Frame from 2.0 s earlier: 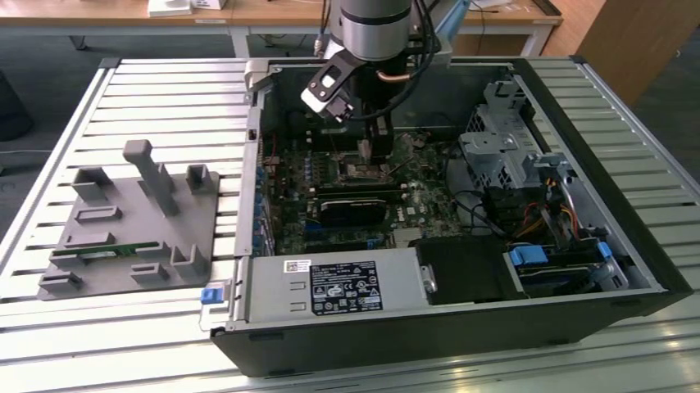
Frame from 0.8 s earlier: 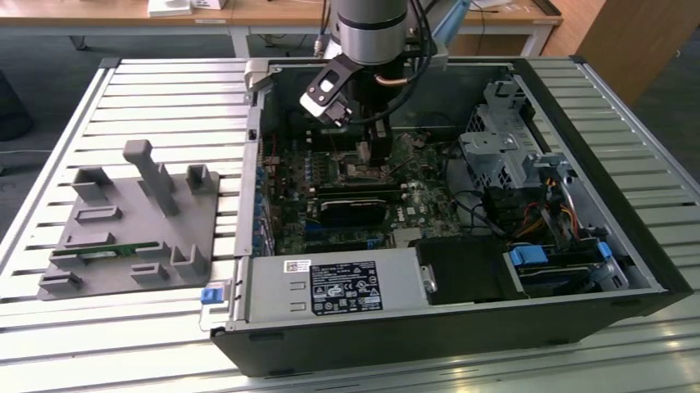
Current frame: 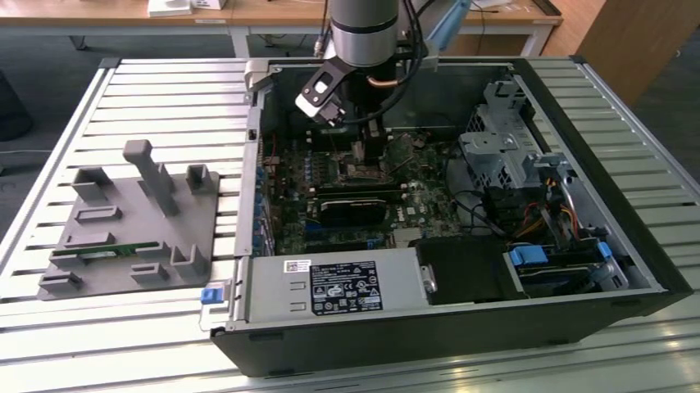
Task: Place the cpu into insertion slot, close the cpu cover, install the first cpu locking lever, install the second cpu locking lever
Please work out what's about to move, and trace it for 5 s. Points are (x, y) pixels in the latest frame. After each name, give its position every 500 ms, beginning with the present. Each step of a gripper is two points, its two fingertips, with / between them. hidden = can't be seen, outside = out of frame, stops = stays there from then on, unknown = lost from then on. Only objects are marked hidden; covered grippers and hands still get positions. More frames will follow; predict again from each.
gripper: (371, 169)/(367, 149) (369, 170)/(365, 151) (367, 173)/(363, 154) (367, 175)/(363, 156) (366, 176)/(362, 157) (366, 178)/(362, 159) (365, 180)/(362, 161) stops

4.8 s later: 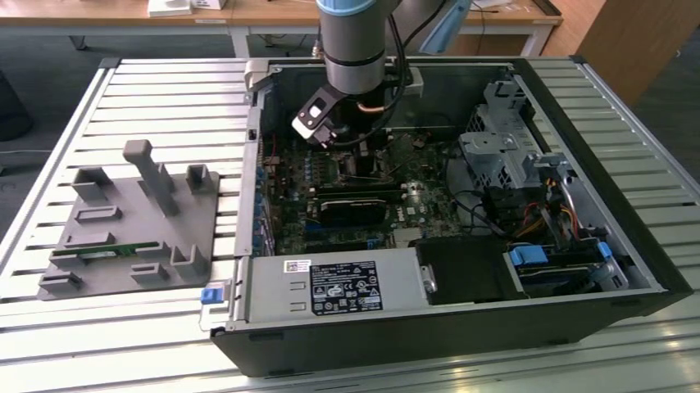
gripper: (363, 183)/(360, 164) (363, 184)/(360, 165) (363, 184)/(360, 165) (363, 184)/(360, 165) (364, 186)/(359, 161) (364, 186)/(359, 161) (364, 183)/(360, 160) (363, 178)/(360, 159) (362, 173)/(360, 162) (360, 169)/(360, 165) (360, 167)/(360, 166)

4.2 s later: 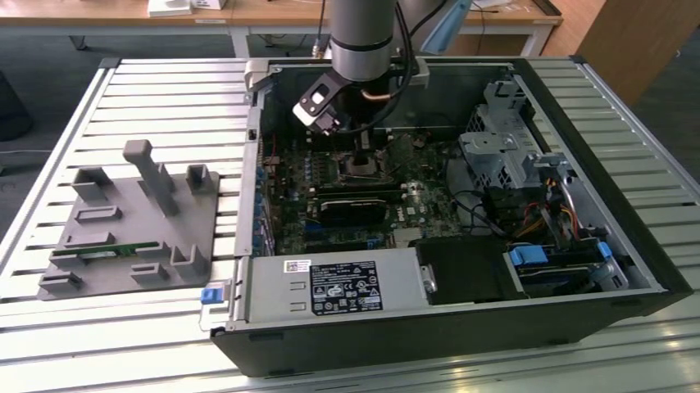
gripper: (361, 172)/(360, 163) (360, 167)/(360, 167) (360, 166)/(360, 165) (365, 164)/(365, 164) (366, 164)/(366, 164) (366, 163)/(366, 163) stops

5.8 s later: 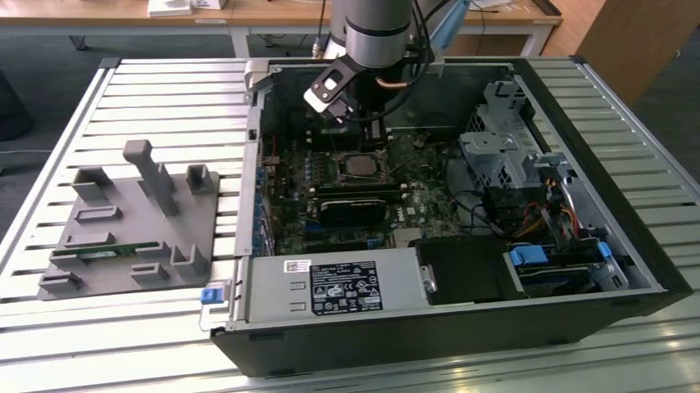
gripper: (367, 157)/(367, 156) (367, 156)/(367, 156) (367, 154)/(367, 154) (368, 151)/(368, 151) (368, 149)/(368, 149) (369, 152)/(369, 151) (370, 153)/(370, 152) (371, 148)/(371, 148) (372, 145)/(372, 145) (375, 145)/(375, 144) (378, 145)/(378, 144)

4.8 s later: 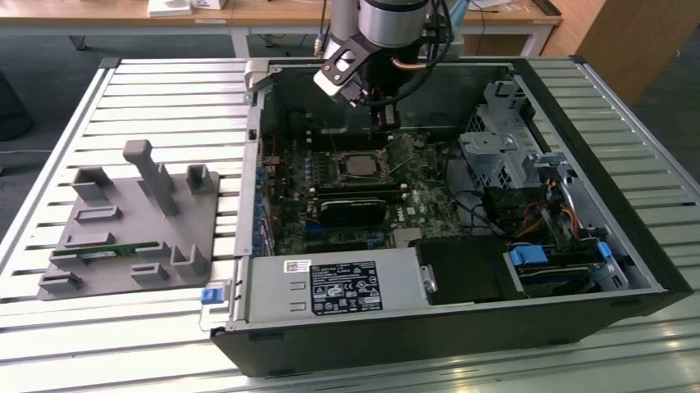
gripper: (377, 145)/(377, 144) (379, 144)/(379, 144) (381, 144)/(381, 144) (383, 144)/(383, 144) (385, 144)/(384, 144) (388, 144)/(388, 144) (393, 144)/(393, 143) (399, 143)/(398, 143) (403, 143)/(403, 143) (406, 144)/(406, 143) (410, 144)/(410, 144)

